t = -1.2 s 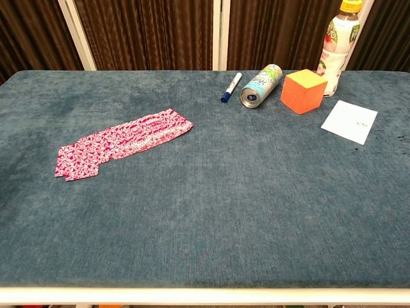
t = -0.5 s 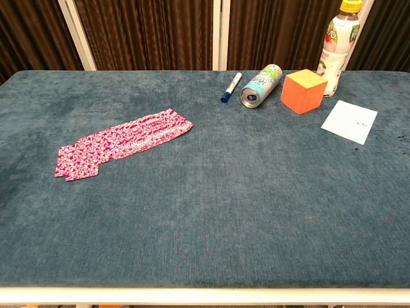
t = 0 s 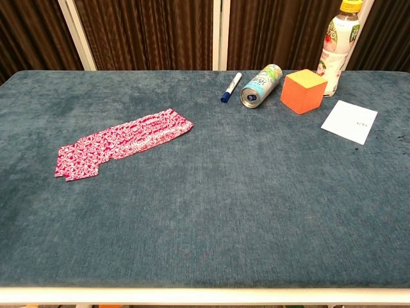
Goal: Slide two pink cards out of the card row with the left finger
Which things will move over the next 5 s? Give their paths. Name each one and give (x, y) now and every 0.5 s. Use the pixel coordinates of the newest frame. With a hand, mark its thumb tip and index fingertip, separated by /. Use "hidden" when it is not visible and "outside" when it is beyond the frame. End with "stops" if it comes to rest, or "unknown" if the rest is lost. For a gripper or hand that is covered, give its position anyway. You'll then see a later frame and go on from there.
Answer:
pink patterned card: (72, 159) (72, 159) (72, 159) (67, 155) (41, 143) (29, 138) stops
pink patterned card: (83, 162) (83, 162) (83, 162) (83, 162) (83, 162) (83, 162) (83, 162) (82, 164) (101, 186) (119, 216) (119, 211)
left robot hand: outside (20, 181)/(51, 150) (33, 188)/(69, 163) (31, 183)/(64, 160) (10, 172)/(39, 149) (19, 174)/(49, 151) (50, 185)/(85, 163) (45, 193)/(80, 171) (59, 221)/(99, 194) (70, 257)/(118, 228) (47, 171)/(91, 135)

